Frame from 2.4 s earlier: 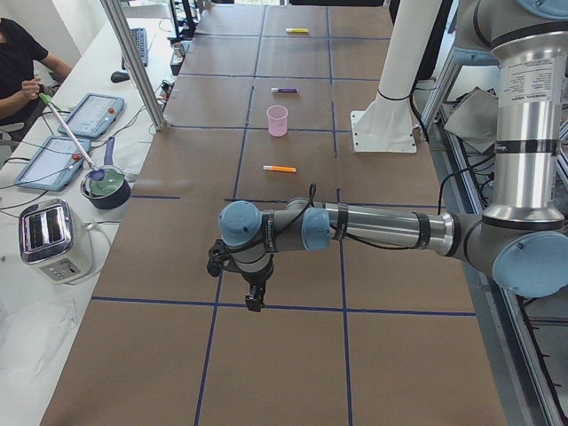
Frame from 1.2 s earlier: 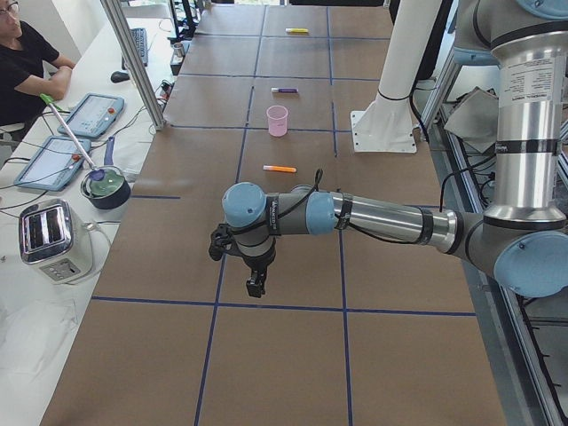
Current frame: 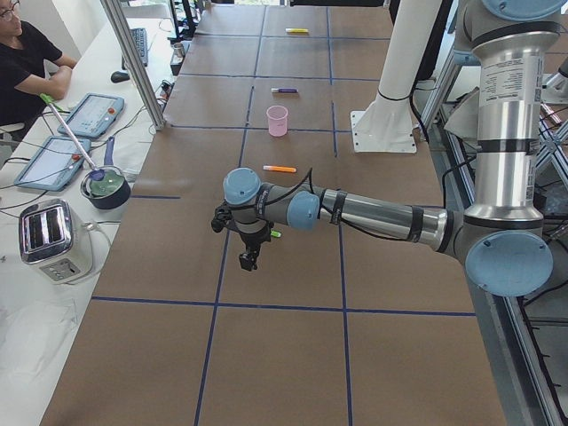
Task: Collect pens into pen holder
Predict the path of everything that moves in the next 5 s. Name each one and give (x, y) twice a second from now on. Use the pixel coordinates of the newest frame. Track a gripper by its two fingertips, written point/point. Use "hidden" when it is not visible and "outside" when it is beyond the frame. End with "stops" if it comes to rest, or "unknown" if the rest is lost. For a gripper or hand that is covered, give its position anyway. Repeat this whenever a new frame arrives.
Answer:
green pen: (264, 231) (264, 231) (264, 231) (264, 231) (263, 230) (263, 230) (261, 205) (261, 160) (270, 113) (272, 110) (274, 114)
robot's left gripper: (255, 268)/(267, 243) (258, 246)/(268, 224) (257, 241)/(267, 220) (258, 237)/(267, 218) (255, 238)/(264, 222) (258, 233)/(260, 228) (255, 214)/(257, 211) (256, 156)/(258, 153) (265, 111)/(267, 109) (273, 95)/(275, 92) (270, 99)/(272, 97)

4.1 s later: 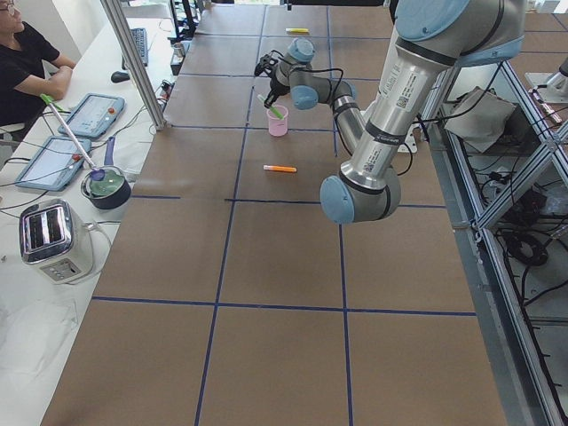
green pen: (271, 106) (273, 111) (275, 115) (276, 118) stops
robot's left gripper: (267, 107)/(269, 104) (273, 95)/(275, 92) (270, 100)/(271, 97) (268, 103)/(274, 93) (268, 98)/(277, 83) (261, 116)/(270, 100) (257, 125)/(266, 108) stops
robot's right gripper: (289, 11)/(286, 5) (289, 12)/(285, 6) (288, 11)/(285, 5) (288, 12)/(285, 6) (291, 14)/(288, 7) (294, 18)/(294, 10) (291, 22)/(291, 15) (292, 27)/(292, 20) (295, 30)/(295, 24) (295, 32)/(296, 28) (296, 33)/(296, 30)

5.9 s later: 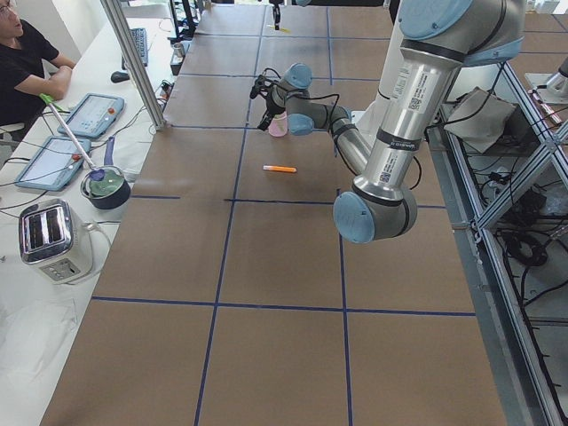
yellow pen: (279, 28) (274, 41) (272, 50) hidden hidden hidden hidden hidden hidden hidden hidden
robot's left gripper: (260, 128)/(269, 110) (260, 129)/(269, 111) (259, 131)/(268, 113) (258, 134)/(266, 116) (256, 135)/(265, 118) (255, 135)/(264, 118) (256, 138)/(265, 120) (265, 156)/(272, 139) (271, 163)/(278, 148) (275, 171)/(281, 156) (272, 173)/(277, 160)
robot's right gripper: (277, 30)/(277, 29) (269, 40)/(269, 39) (271, 59)/(271, 58) (273, 85)/(273, 83) (267, 91)/(267, 89) (269, 98)/(269, 97) (274, 101)/(275, 95) (276, 87)/(278, 81) (275, 75)/(277, 69) (274, 67)/(276, 61) (275, 67)/(277, 60)

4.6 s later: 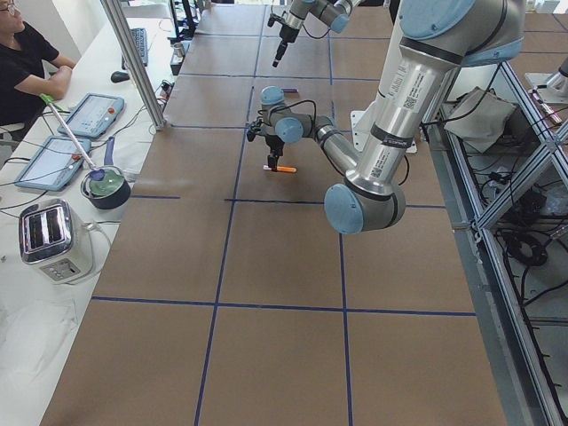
orange pen: (280, 169) (280, 169) (280, 169) (280, 169) (280, 169) (280, 166) (280, 156) (277, 137) (271, 113) (271, 100) (274, 100)
robot's left gripper: (275, 171)/(280, 157) (272, 174)/(276, 161) (270, 176)/(274, 164) (270, 174)/(273, 165) (271, 173)/(273, 167) (272, 173)/(273, 169) (272, 167)/(273, 165) (267, 131)/(268, 128) (261, 107)/(262, 104) (264, 94)/(266, 91) (267, 97)/(268, 94)

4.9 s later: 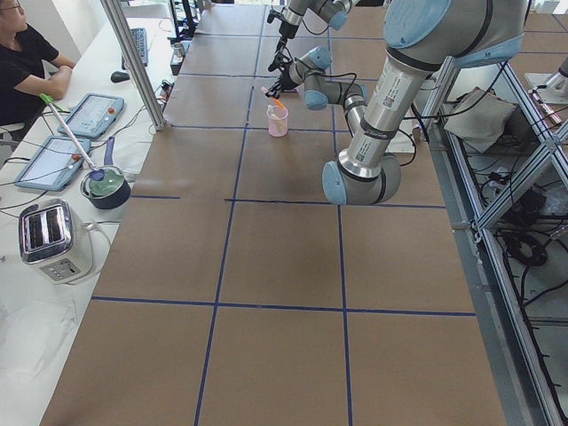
orange pen: (273, 99) (275, 107) (276, 116) hidden hidden hidden hidden hidden hidden hidden hidden
robot's left gripper: (267, 96)/(269, 93) (267, 99)/(269, 95) (265, 98)/(272, 84) (256, 111)/(265, 95) (252, 144)/(261, 127) (253, 162)/(262, 144) (252, 181)/(262, 163) (252, 195)/(263, 177) stops
robot's right gripper: (274, 62)/(277, 56) (274, 63)/(277, 56) (275, 62)/(278, 56) (277, 59)/(279, 51) (280, 57)/(282, 49) (281, 70)/(284, 61) (285, 84)/(287, 74) (282, 91)/(283, 81) (281, 94)/(282, 84) stops

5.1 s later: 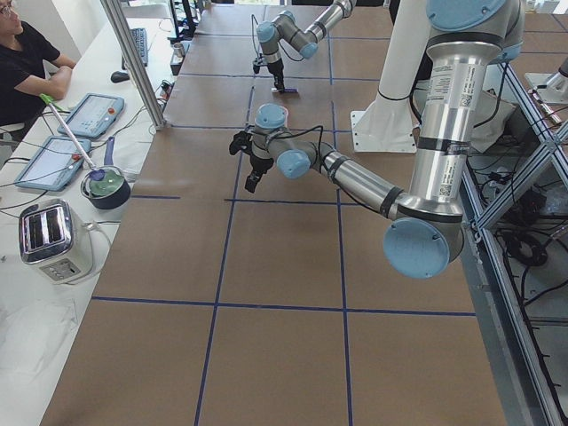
purple pen: (284, 91) (281, 88) (278, 85) (274, 83) (272, 87) (271, 93) (270, 99) hidden hidden hidden (276, 113)
robot's left gripper: (251, 191)/(263, 174) (251, 191)/(263, 173) (251, 189)/(263, 171) (251, 189)/(263, 171) (251, 189)/(263, 171) (251, 189)/(263, 172) (251, 189)/(263, 171) (251, 187)/(262, 170) (250, 187)/(262, 169) (250, 193)/(262, 175) (248, 215)/(260, 197)
robot's right gripper: (283, 93)/(283, 88) (281, 89)/(282, 87) (276, 80)/(276, 78) (271, 82)/(272, 80) (271, 85)/(271, 84) (266, 93)/(266, 92) (268, 98)/(269, 97) (273, 102)/(274, 100) (278, 102)/(280, 97) (281, 88)/(285, 82) (274, 71)/(277, 62)

